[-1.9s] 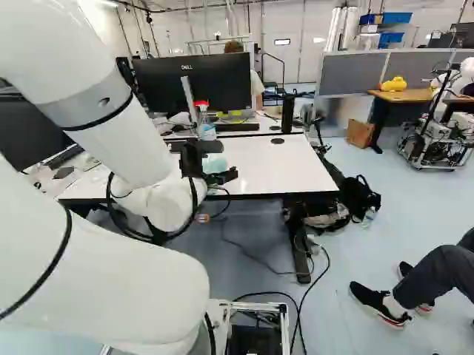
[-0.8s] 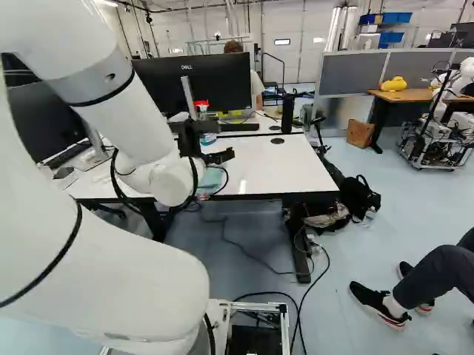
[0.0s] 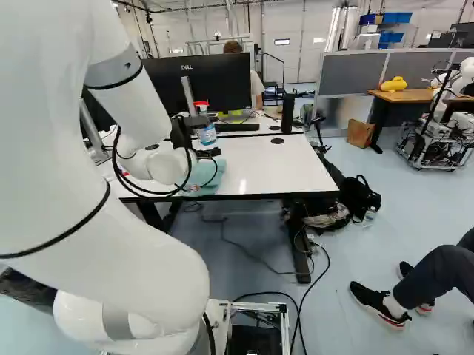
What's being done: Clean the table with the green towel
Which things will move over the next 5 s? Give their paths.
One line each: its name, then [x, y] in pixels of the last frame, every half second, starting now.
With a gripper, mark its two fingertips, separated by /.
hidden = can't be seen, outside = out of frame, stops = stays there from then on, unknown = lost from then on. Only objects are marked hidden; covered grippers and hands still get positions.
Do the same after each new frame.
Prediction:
green towel: [203, 177] [203, 177] [203, 177] [202, 176] [202, 174] [199, 167] [193, 155] [187, 151] [182, 149] [178, 151] [178, 154]
robot's right gripper: [188, 154]/[218, 152] [188, 167]/[218, 165] [189, 177]/[219, 175] [197, 177]/[212, 176] [202, 176]/[207, 175] [199, 164]/[204, 163] [193, 152]/[198, 151] [188, 146]/[193, 146] [182, 144]/[186, 143] [179, 146]/[184, 145] [181, 151]/[185, 150]

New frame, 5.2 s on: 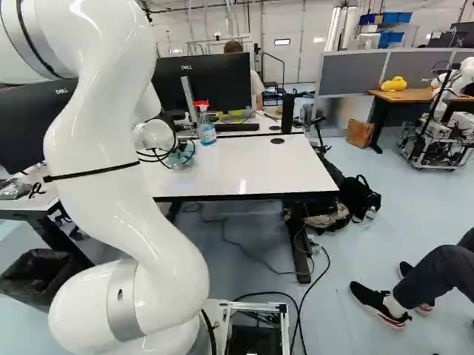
green towel: [179, 155] [180, 157] [182, 158] [186, 157] [190, 153] [187, 150] [179, 151] [172, 153] [166, 156] [160, 160] [161, 163]
robot's right gripper: [181, 151]/[185, 151] [182, 155]/[186, 155] [183, 158]/[187, 157] [192, 154]/[196, 154] [196, 150]/[200, 149] [190, 148]/[194, 148] [181, 149]/[184, 148] [171, 150]/[175, 150] [163, 154]/[167, 153] [159, 158]/[163, 157] [164, 160]/[168, 160]

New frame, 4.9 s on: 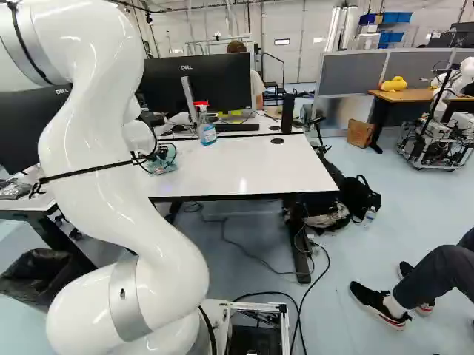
green towel: [159, 163] [169, 163] [176, 162] [187, 159] [193, 155] [193, 153] [185, 153] [177, 152] [167, 154] [161, 159] [160, 160]
robot's right gripper: [162, 160]/[166, 159] [171, 160]/[175, 160] [181, 160]/[185, 159] [192, 157]/[196, 156] [199, 153]/[203, 152] [197, 150]/[200, 149] [188, 150]/[191, 149] [178, 151]/[182, 151] [168, 154]/[172, 153] [163, 159]/[167, 158] [165, 161]/[169, 160]

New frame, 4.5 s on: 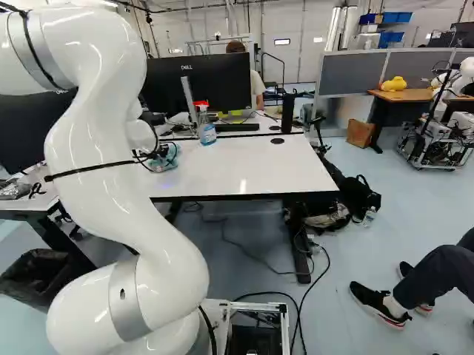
green towel: [161, 159] [160, 160] [158, 161] [158, 162] [162, 165] [166, 168] [169, 165] [170, 156] [169, 150] stops
robot's right gripper: [163, 159]/[167, 158] [165, 161]/[169, 160] [161, 158]/[165, 157] [158, 160]/[163, 159] [163, 164]/[168, 163] [169, 167]/[174, 166] [170, 162]/[175, 161] [172, 150]/[176, 149] [172, 145]/[177, 144] [169, 141]/[173, 141] [165, 143]/[170, 142]

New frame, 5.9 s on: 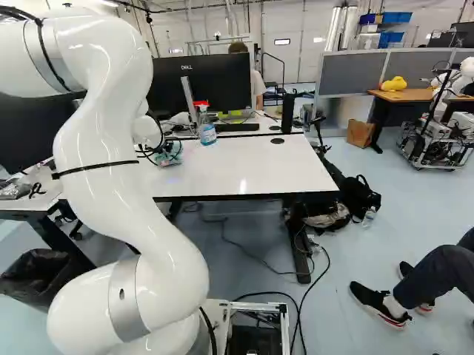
green towel: [167, 154] [170, 154] [174, 155] [178, 155] [185, 151] [180, 150] [173, 151] [164, 152] [158, 157] [158, 160] [165, 160]
robot's right gripper: [168, 153]/[172, 152] [169, 156]/[173, 156] [172, 157]/[176, 156] [182, 154]/[186, 153] [189, 150]/[193, 150] [184, 149]/[187, 149] [174, 151]/[178, 150] [165, 153]/[168, 152] [157, 157]/[161, 156] [159, 160]/[163, 159] [168, 160]/[172, 159]

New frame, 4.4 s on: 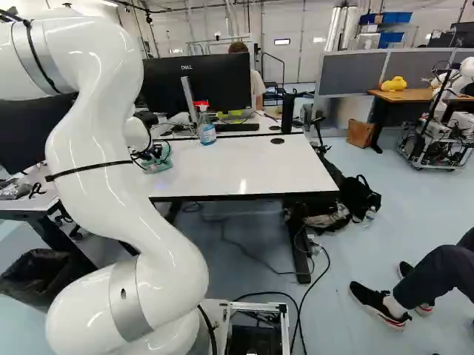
green towel: [156, 160] [163, 160] [173, 158] [180, 155] [180, 152] [173, 151] [165, 151] [160, 155] [156, 158] stops
robot's right gripper: [157, 160]/[161, 159] [166, 160]/[170, 159] [177, 158]/[181, 157] [185, 154]/[188, 154] [184, 151]/[187, 151] [175, 151]/[179, 151] [167, 152]/[170, 151] [158, 154]/[162, 153] [153, 159]/[157, 158] [159, 161]/[163, 160] [160, 160]/[164, 159]

